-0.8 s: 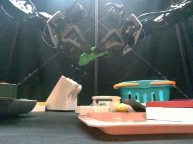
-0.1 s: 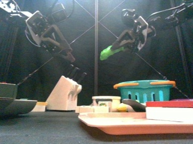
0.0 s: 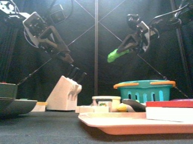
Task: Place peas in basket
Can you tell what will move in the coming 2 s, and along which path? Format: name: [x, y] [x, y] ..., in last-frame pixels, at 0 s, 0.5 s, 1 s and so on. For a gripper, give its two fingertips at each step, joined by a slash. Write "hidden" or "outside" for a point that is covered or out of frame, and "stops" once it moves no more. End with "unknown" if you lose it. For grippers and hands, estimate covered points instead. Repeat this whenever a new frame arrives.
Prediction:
green pea pod: [117, 55] [138, 70] [143, 80] [147, 90] [148, 96]
left gripper: [69, 53]/[72, 62] [68, 63]/[66, 65] [62, 65]/[60, 66] [58, 67]/[57, 68] [57, 68]/[56, 70]
right gripper: [118, 52]/[122, 54] [135, 67]/[141, 69] [141, 79]/[147, 80] [144, 88]/[150, 90] [143, 91]/[152, 94]

